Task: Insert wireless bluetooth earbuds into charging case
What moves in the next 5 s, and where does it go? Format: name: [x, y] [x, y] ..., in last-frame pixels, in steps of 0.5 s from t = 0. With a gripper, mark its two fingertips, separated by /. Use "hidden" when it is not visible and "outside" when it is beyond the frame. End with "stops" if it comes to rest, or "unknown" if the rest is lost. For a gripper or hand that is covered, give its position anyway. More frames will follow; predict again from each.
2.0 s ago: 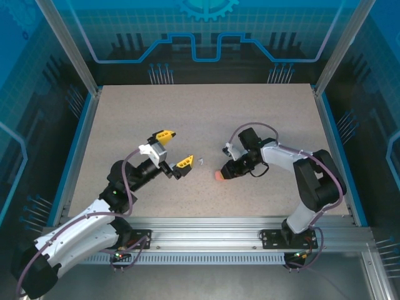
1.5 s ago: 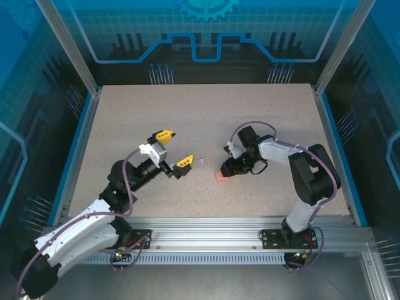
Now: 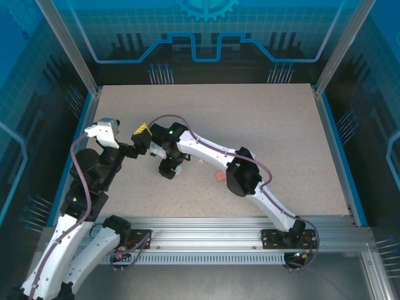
white charging case: [176, 170] [175, 171] [175, 171] hidden hidden hidden hidden hidden hidden hidden [208, 141]
robot's left gripper: [117, 122]/[144, 125] [116, 122]/[143, 126] [116, 123]/[143, 126] [116, 124]/[143, 127] [126, 125]/[150, 127] [162, 126]/[176, 132] [196, 139]/[206, 146] [204, 141]/[212, 146] [210, 144]/[215, 147] [210, 144]/[213, 145] [207, 141]/[209, 143]
robot's right gripper: [169, 175]/[179, 161] [171, 179]/[180, 165] [171, 178]/[177, 169] [176, 175]/[181, 168] [196, 160]/[202, 153] [213, 153]/[219, 143] [210, 154]/[214, 143] [210, 153]/[215, 142] [209, 151]/[214, 141] [208, 151]/[214, 140] [213, 158]/[226, 134]

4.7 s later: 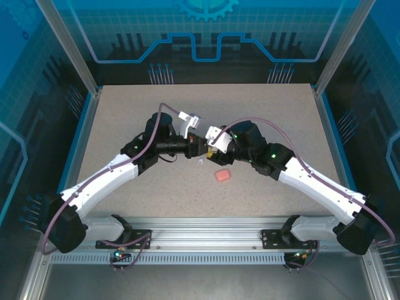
white charging case: hidden [208, 141] [205, 143] [204, 144] [204, 144] [203, 143] [203, 143] [197, 143] [186, 144] [181, 145] [181, 145]
robot's left gripper: [210, 143]/[213, 145] [206, 140]/[208, 143] [202, 141]/[204, 146] [202, 142]/[203, 147] [202, 141]/[203, 146] [201, 142]/[203, 147] [201, 143]/[202, 148] [195, 144]/[197, 149] [180, 145]/[182, 151] stops
robot's right gripper: [208, 153]/[217, 136] [217, 159]/[230, 135] [212, 152]/[224, 127] [208, 147]/[220, 121] [208, 144]/[221, 118] [208, 141]/[222, 115] [210, 139]/[224, 113] [215, 131]/[232, 110] [213, 141]/[226, 136] [200, 154]/[211, 149] [195, 163]/[206, 158]

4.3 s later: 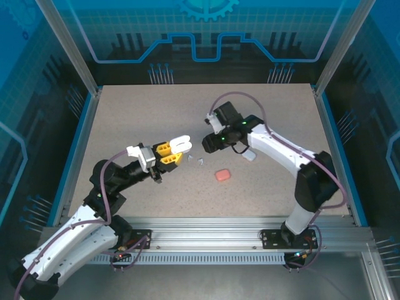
white charging case: [181, 145] [181, 145] [181, 145] [181, 145] [181, 145] [181, 146] [184, 145] [189, 144] [195, 142] stops
robot's left gripper: [178, 146]/[181, 152] [178, 146]/[181, 152] [178, 146]/[181, 152] [178, 146]/[181, 152] [178, 147]/[181, 152] [178, 147]/[181, 152] [179, 147]/[181, 152] [187, 145]/[190, 149] [193, 143]/[195, 148] stops
robot's right gripper: [206, 147]/[217, 143] [196, 161]/[207, 156] [195, 163]/[205, 158] [196, 164]/[204, 160] [198, 163]/[203, 160] [199, 163]/[202, 161] [206, 158]/[209, 156] [221, 141]/[225, 138] [219, 135]/[222, 130] [204, 141]/[205, 135] [203, 138]/[204, 132]

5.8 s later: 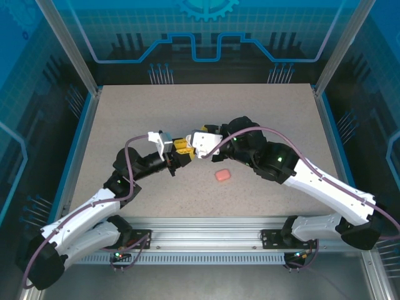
robot's right gripper: [200, 138]/[201, 132] [198, 139]/[200, 133] [197, 142]/[199, 136] [196, 144]/[198, 136] [203, 138]/[211, 120] [214, 130]/[222, 119] [204, 132]/[211, 128] [201, 139]/[209, 135] [199, 140]/[206, 137] stops

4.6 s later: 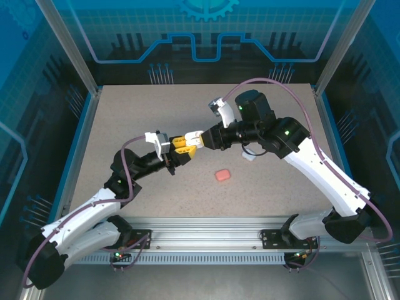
white earbud: [199, 137] [201, 137] [203, 135] [208, 135] hidden hidden hidden hidden hidden hidden hidden
robot's right gripper: [200, 139]/[204, 137] [202, 139]/[205, 137] [204, 138]/[207, 136] [211, 138]/[213, 135] [210, 139]/[212, 134] [207, 137]/[208, 132] [205, 140]/[207, 135] [205, 142]/[206, 137] [203, 145]/[204, 138] [201, 149]/[205, 134] [231, 129]/[250, 113]

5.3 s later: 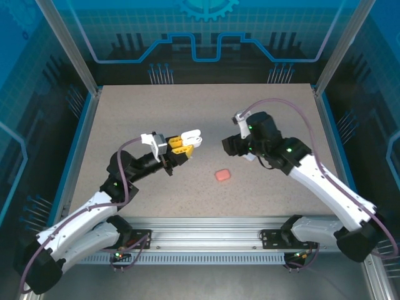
white earbud: [190, 158] [190, 158] [190, 158] hidden hidden hidden hidden hidden hidden hidden [212, 136]
robot's right gripper: [225, 141]/[240, 136] [200, 154]/[210, 152] [183, 156]/[191, 153] [182, 158]/[189, 156] [185, 161]/[191, 159] [188, 163]/[193, 161] [188, 163]/[192, 161] [189, 163]/[192, 162] [203, 152]/[206, 151] [227, 135]/[230, 132] [215, 138]/[218, 133]

